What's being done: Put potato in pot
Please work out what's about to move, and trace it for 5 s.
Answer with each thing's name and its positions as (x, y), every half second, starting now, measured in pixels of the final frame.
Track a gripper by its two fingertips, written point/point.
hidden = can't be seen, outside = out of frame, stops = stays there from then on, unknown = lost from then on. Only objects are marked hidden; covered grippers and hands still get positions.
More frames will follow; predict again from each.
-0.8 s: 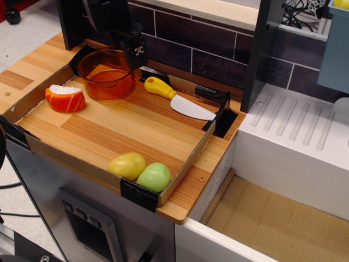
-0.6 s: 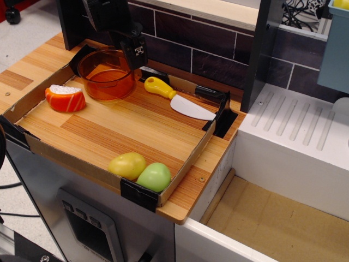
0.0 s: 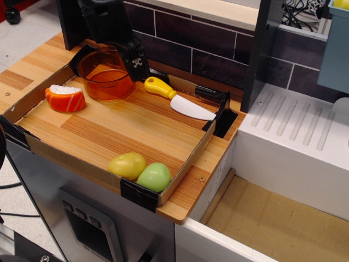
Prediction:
yellow toy potato: (127, 166) (127, 166) (127, 166) (127, 166) (127, 166) (127, 166) (125, 163) (122, 156) (116, 140) (112, 93) (118, 49)
black robot gripper: (141, 79)/(136, 61) (140, 86)/(135, 65) (131, 86)/(129, 63) (120, 102)/(122, 75) (117, 138)/(122, 107) (128, 154)/(131, 122) (134, 170)/(136, 141) (134, 174)/(134, 150) (129, 157)/(129, 136) (126, 110)/(126, 90) (133, 63)/(130, 46)

